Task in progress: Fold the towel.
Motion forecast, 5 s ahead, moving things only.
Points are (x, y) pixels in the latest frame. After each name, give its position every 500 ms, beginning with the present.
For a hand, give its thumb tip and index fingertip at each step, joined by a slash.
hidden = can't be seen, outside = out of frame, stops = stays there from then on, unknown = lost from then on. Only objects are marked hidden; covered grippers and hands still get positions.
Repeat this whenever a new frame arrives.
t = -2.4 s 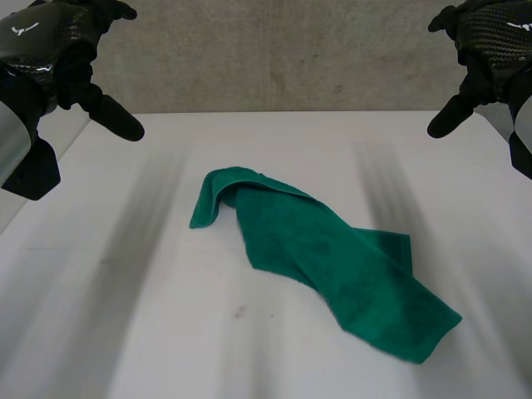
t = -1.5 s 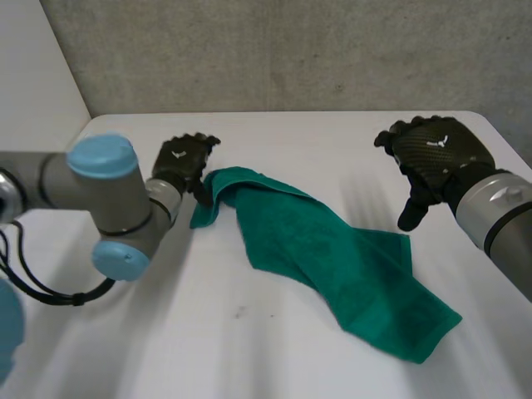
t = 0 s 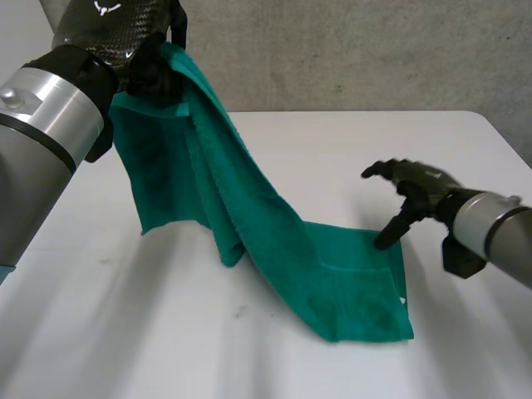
green towel: (251, 211) (239, 178) (266, 224) (272, 219) (279, 214) (285, 209) (285, 211) (285, 212) (281, 224) (276, 245) (264, 93)
left robot hand: (173, 93)/(181, 43) (155, 60)/(163, 17) (135, 166)/(144, 133) (137, 185)/(147, 150) (139, 204)/(150, 167) (141, 223)/(153, 185) (141, 224)/(153, 186) (141, 226)/(153, 187) (135, 249)/(147, 214) (124, 287)/(137, 259) (76, 75)/(89, 59)
right robot hand: (379, 245)/(363, 175) (323, 297)/(303, 219) (382, 219)/(362, 185) (395, 228)/(378, 187) (408, 236)/(394, 189) (421, 244)/(410, 191) (419, 236)/(409, 193) (417, 227)/(408, 195) (433, 246)/(415, 219) (460, 283)/(429, 257) (504, 62)/(487, 53)

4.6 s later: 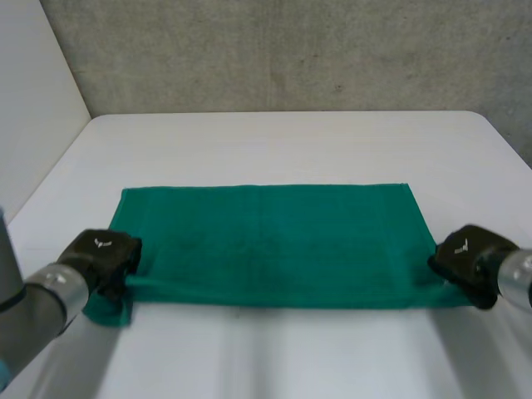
green towel: (274, 249) (262, 54) (273, 226) (275, 230) (278, 234) (278, 235) (279, 231) (282, 243) (286, 258) (290, 236) (288, 230)
left robot hand: (121, 295)/(135, 268) (65, 20)/(78, 7) (145, 253)/(150, 221) (120, 275)/(131, 240) (96, 297)/(112, 259) (120, 305)/(138, 251) (132, 292)/(145, 257) (121, 302)/(136, 274) (126, 290)/(143, 260) (154, 215)/(170, 176) (158, 224)/(181, 159)
right robot hand: (465, 291)/(431, 264) (514, 4)/(500, 0) (441, 254)/(419, 211) (457, 268)/(431, 225) (474, 282)/(444, 240) (472, 282)/(443, 235) (470, 282)/(441, 234) (483, 299)/(451, 258) (484, 280)/(452, 249) (451, 203)/(432, 163) (445, 200)/(431, 141)

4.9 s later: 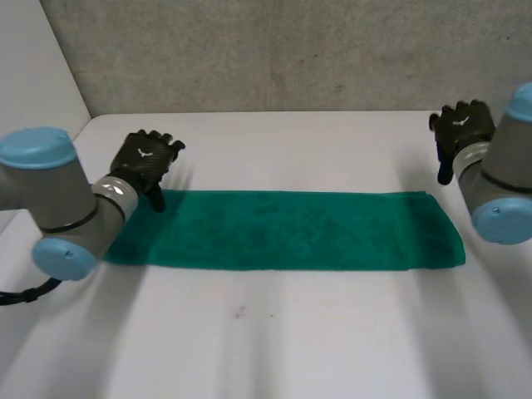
green towel: (288, 230) (290, 230) (305, 232) (342, 238) (323, 244) (316, 245) (306, 246) (294, 248) (283, 249) stops
left robot hand: (160, 209)/(183, 146) (153, 273)/(176, 199) (151, 277)/(173, 204) (149, 279)/(172, 205) (172, 268)/(199, 192) (236, 255)/(257, 183) (252, 264)/(266, 195) (253, 277)/(260, 210) (253, 291)/(255, 226) (210, 229)/(214, 150) (166, 164)/(174, 70)
right robot hand: (444, 181)/(432, 123) (456, 257)/(436, 202) (467, 240)/(455, 211) (399, 183)/(379, 150) (307, 218)/(273, 171) (383, 277)/(360, 215) (382, 286)/(364, 223) (349, 282)/(334, 221) (317, 278)/(305, 220) (373, 204)/(367, 128) (436, 131)/(435, 36)

